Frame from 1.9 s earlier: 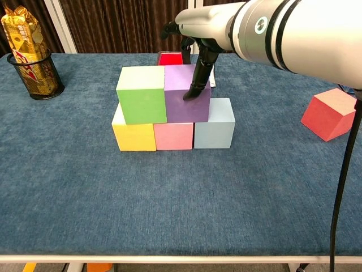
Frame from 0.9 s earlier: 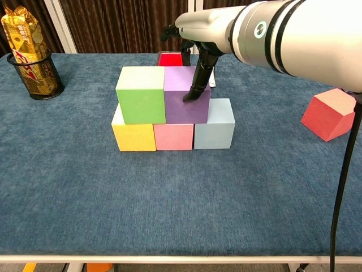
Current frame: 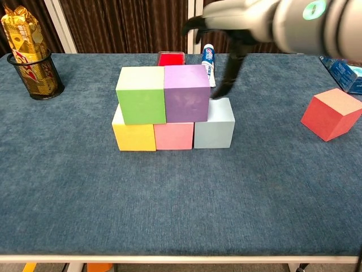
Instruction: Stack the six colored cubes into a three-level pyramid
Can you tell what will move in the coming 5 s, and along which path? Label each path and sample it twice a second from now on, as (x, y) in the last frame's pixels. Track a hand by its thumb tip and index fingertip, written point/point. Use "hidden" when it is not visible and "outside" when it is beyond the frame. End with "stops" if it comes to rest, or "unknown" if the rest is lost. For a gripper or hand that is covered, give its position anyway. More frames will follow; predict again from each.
red cube: (332, 114) (332, 114) (332, 114) (332, 114) (327, 64) (275, 10) (229, 16) (192, 32) (172, 34) (155, 41) (154, 48)
five-fingered robot hand: (213, 97)/(184, 33) (313, 108)/(269, 52) (336, 119)/(290, 69) (347, 127)/(302, 80) (336, 74)/(315, 24) outside outside (201, 31)/(220, 0) (181, 32)/(200, 0) (161, 37)/(180, 0) (160, 45)/(178, 0)

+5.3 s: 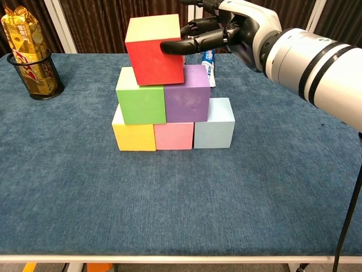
red cube: (156, 50) (156, 53) (155, 53) (153, 55) (152, 53) (152, 51) (154, 54) stops
five-fingered robot hand: (162, 46)/(181, 1) (162, 50)/(180, 5) (160, 49)/(178, 5) (159, 52)/(176, 8) (158, 49)/(175, 6) (158, 46)/(176, 4) (160, 50)/(176, 8) (162, 51)/(177, 10) (162, 53)/(175, 12) (167, 54)/(176, 11) (243, 50)/(251, 2)

